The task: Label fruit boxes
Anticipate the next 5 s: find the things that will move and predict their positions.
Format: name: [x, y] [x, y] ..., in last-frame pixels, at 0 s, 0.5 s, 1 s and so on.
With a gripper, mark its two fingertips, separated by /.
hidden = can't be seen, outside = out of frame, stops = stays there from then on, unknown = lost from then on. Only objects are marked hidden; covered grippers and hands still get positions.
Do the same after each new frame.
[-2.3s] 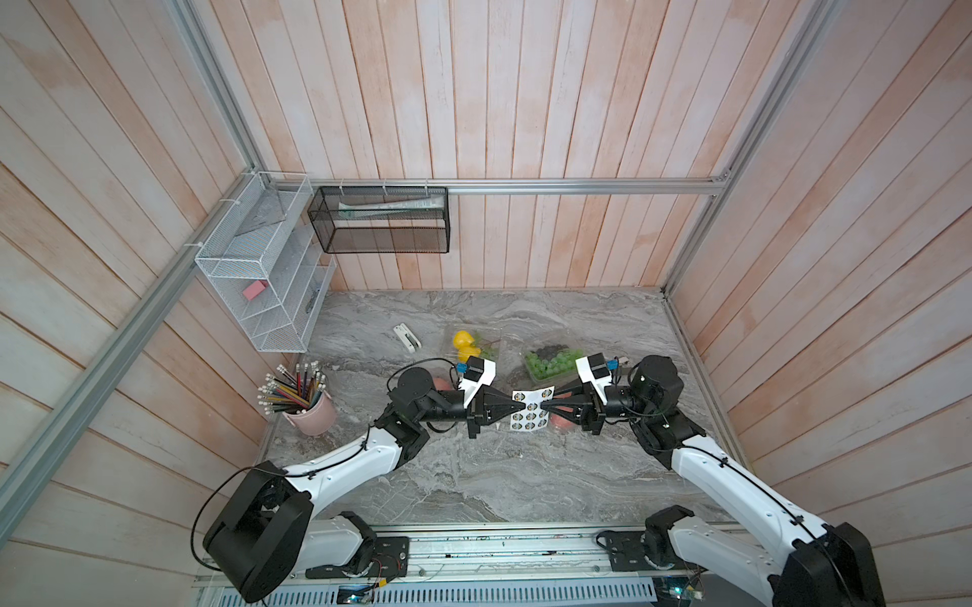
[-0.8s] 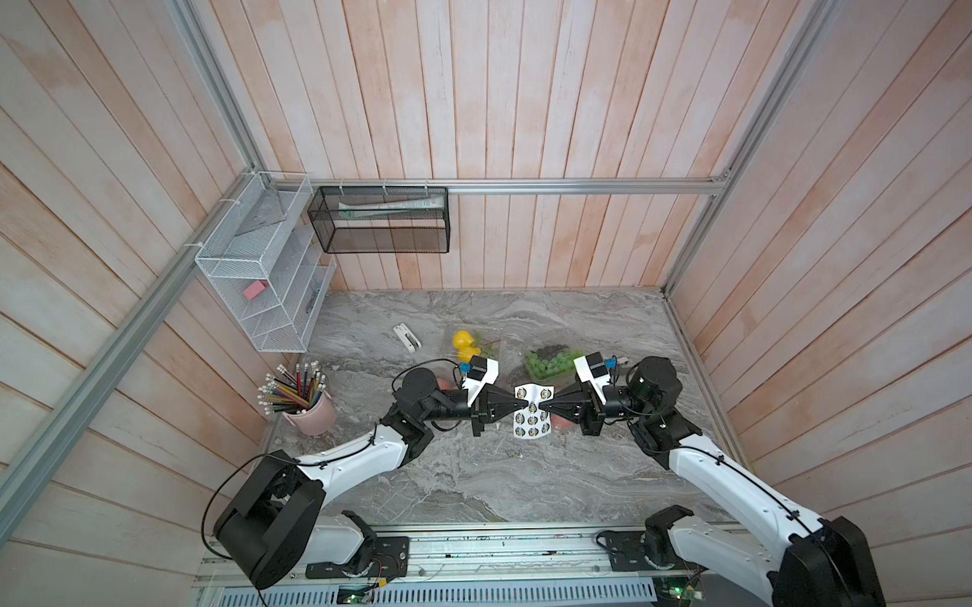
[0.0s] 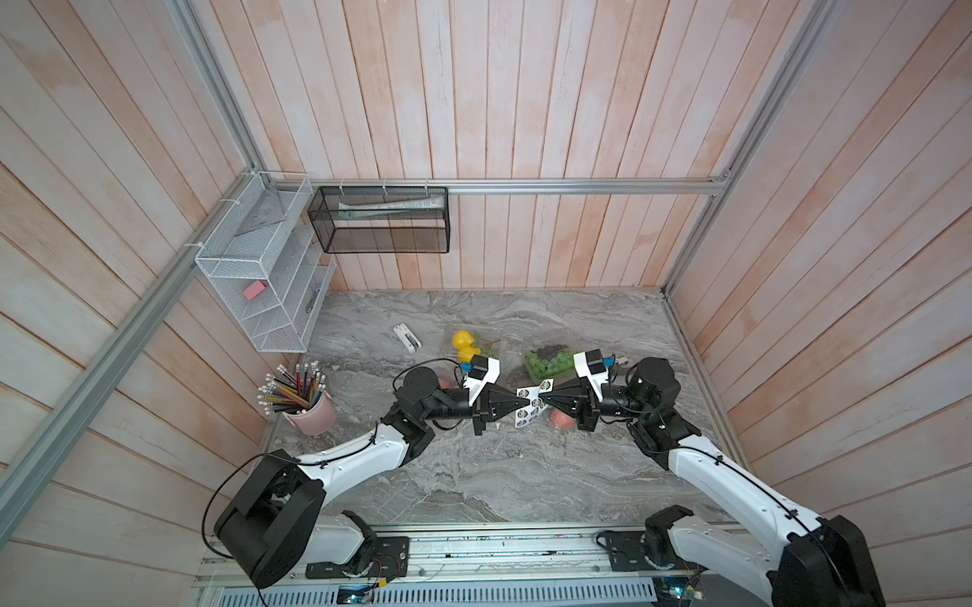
robot's right gripper: [538, 395]/[538, 395] [551, 389]/[555, 379] [557, 399]/[559, 391] [540, 402]/[541, 393] [537, 399]/[537, 392] [537, 396]/[537, 396] [537, 397]/[537, 397] [537, 400]/[537, 399] [538, 399]/[538, 392] stops

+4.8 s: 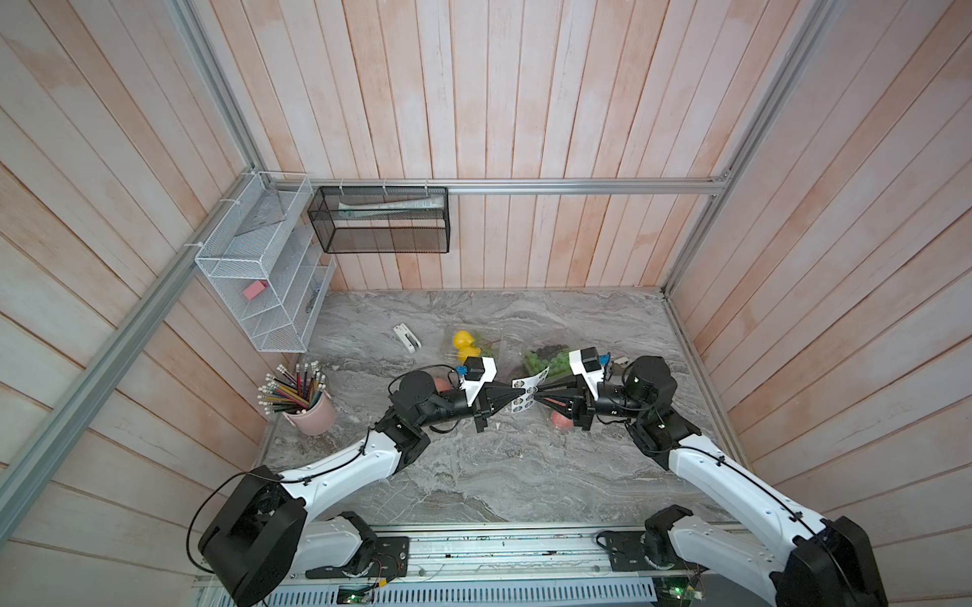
white sticker sheet: [528, 392] [530, 392] [533, 398] [528, 391] [521, 411] [515, 436] stops
round fruit label sticker: [535, 390] [535, 392] [533, 396] [533, 397] [540, 385] [546, 378] [548, 375] [552, 372] [556, 351] [558, 337] [552, 341]
robot's left gripper: [524, 390]/[524, 390] [525, 389]/[525, 389] [525, 388]/[525, 388] [524, 386]/[524, 386] [517, 402]/[517, 402] [512, 431]/[512, 431] [512, 430]/[512, 430] [496, 426]/[508, 428] [508, 374]/[519, 378] [522, 331]/[530, 333] [534, 335]/[539, 336]
robot's right gripper: [535, 395]/[535, 391] [534, 393]/[534, 393] [533, 397]/[533, 396] [534, 399]/[534, 399] [547, 387]/[547, 387] [549, 380]/[549, 380] [553, 378]/[553, 378] [557, 377]/[557, 377] [560, 353]/[560, 353] [562, 337]/[562, 337] [554, 341]/[554, 341]

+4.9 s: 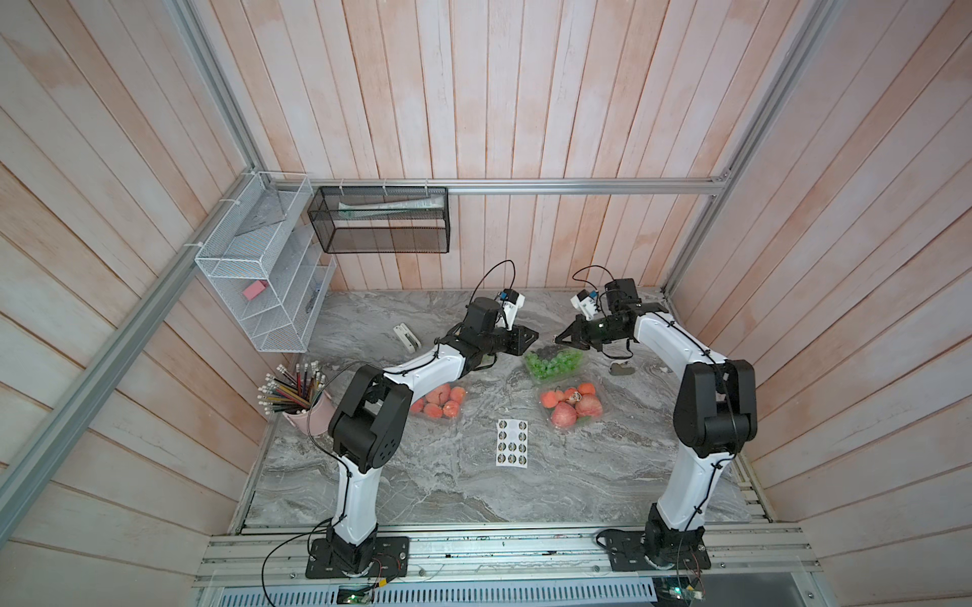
robot's left gripper: [533, 334]/[538, 335] [537, 339]/[542, 340] [545, 343]/[549, 344] stops

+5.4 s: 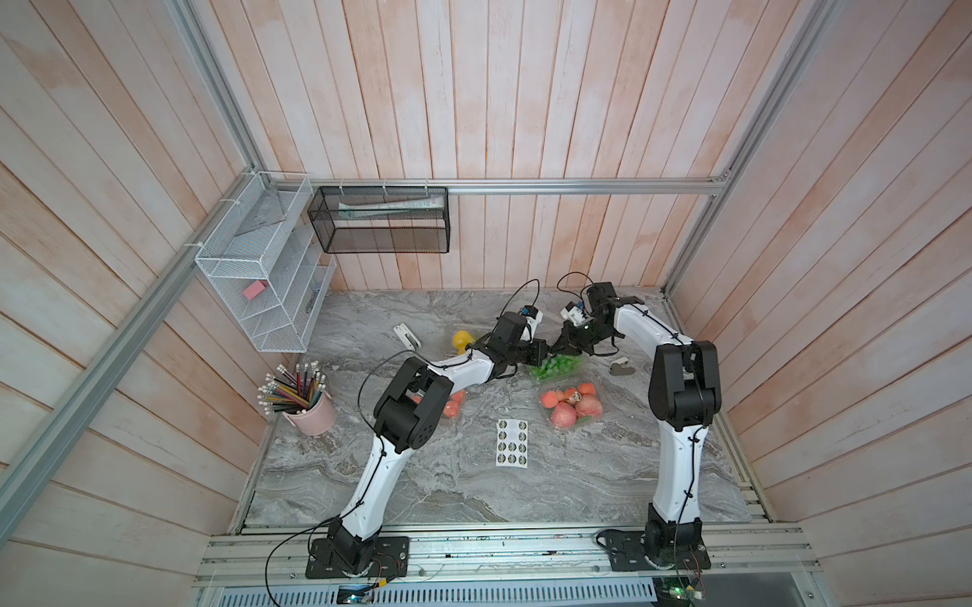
robot's left gripper: [549, 349]/[549, 349] [547, 348]/[547, 348] [542, 344]/[542, 344] [542, 345]/[542, 345] [541, 345]/[541, 345] [523, 329]/[537, 331] [481, 404]/[499, 403] [459, 409]/[475, 404] [451, 406]/[467, 400] stops
robot's right gripper: [550, 352]/[550, 352] [551, 352]/[551, 352] [555, 349]/[556, 349] [552, 349]/[552, 349] [556, 351]/[557, 351] [562, 343]/[573, 345] [509, 422]/[532, 424] [503, 453]/[533, 455] [499, 448]/[530, 448] stops

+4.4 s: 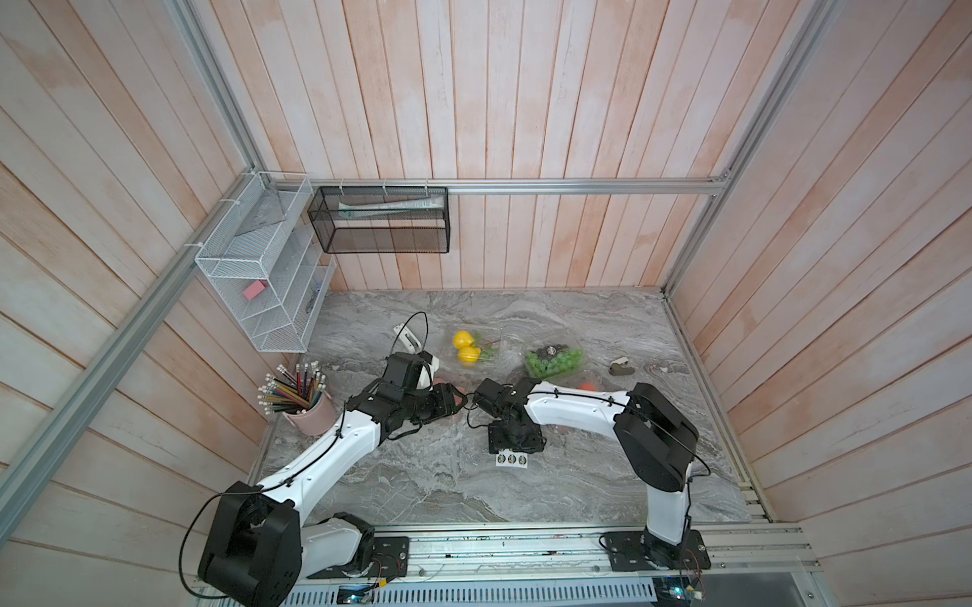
white sticker sheet: [512, 443] [515, 441] [515, 439] [512, 429] [511, 418] [511, 407] [513, 402] [517, 406] [520, 410] stops
robot's left gripper: [451, 407]/[467, 401] [450, 410]/[466, 405] [458, 409]/[472, 405] [484, 407]/[496, 408] [495, 397]/[503, 401] [504, 396]/[505, 397] [507, 397]/[507, 397] [511, 401]/[511, 401] [511, 406]/[511, 406] [511, 403]/[511, 410] [514, 408]/[514, 418]
robot's right gripper: [498, 450]/[529, 448] [505, 450]/[523, 449] [507, 449]/[521, 449] [504, 432]/[516, 430] [500, 411]/[511, 406] [497, 410]/[507, 404] [517, 418]/[533, 400] [535, 420]/[541, 397] [530, 421]/[530, 403] [531, 415]/[531, 414] [531, 412]/[531, 412]

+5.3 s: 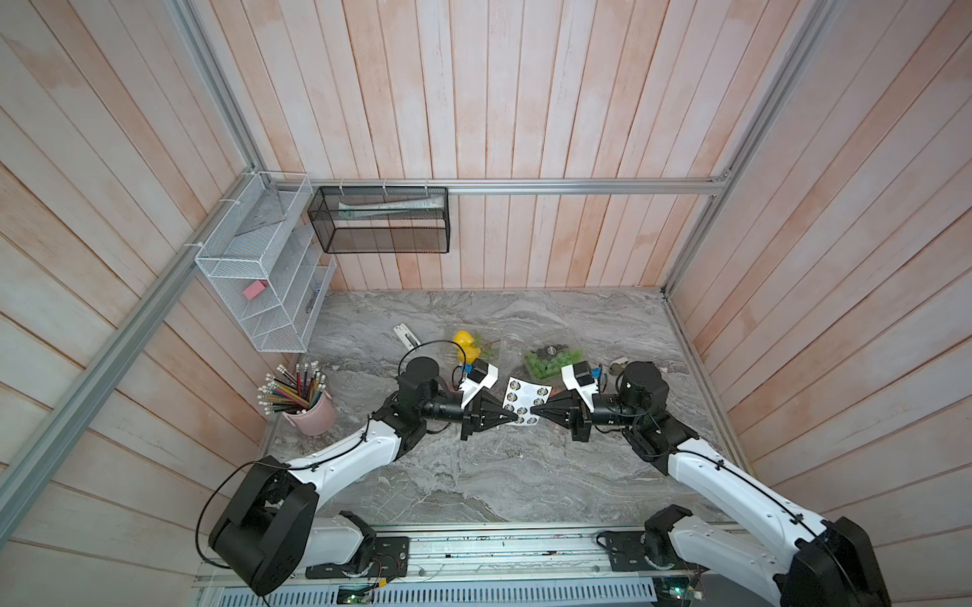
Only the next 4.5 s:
robot's right gripper: [531, 408]/[531, 408] [532, 412]/[532, 411] [532, 415]/[532, 410] [531, 413]/[531, 413] [531, 417]/[531, 416] [530, 413]/[530, 413] [531, 410]/[531, 410] [549, 407]/[551, 397] [543, 418]/[543, 408] [534, 412]/[534, 403]

